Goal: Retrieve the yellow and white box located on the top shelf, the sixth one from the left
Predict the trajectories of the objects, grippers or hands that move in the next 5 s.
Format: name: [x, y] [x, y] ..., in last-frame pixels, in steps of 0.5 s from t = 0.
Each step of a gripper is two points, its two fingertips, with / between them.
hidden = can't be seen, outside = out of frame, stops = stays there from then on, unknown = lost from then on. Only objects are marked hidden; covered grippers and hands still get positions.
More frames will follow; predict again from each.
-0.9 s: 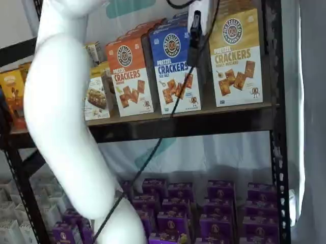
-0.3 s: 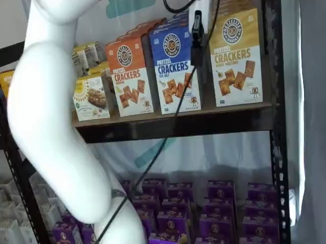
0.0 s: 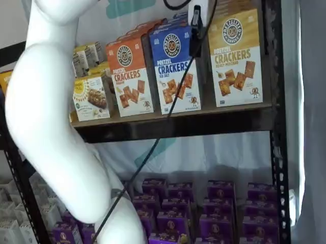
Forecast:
gripper: [195, 53]/[201, 32] [196, 33]/[202, 9] [209, 30]/[213, 7] [216, 31]/[219, 10] [220, 33]/[222, 14] [222, 35]/[223, 19] [221, 37]/[223, 23] [222, 36]/[223, 24] [222, 36]/[223, 25] [222, 36]/[223, 26] [220, 32]/[221, 21]

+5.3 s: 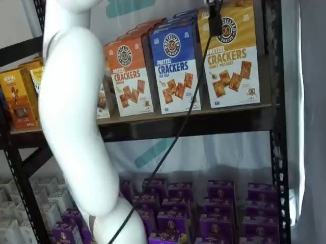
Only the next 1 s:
yellow and white pretzel cracker box: [230, 57] [211, 73] [193, 88]
gripper: [216, 32]/[217, 22] [201, 47]/[203, 36] [175, 60]/[180, 51]

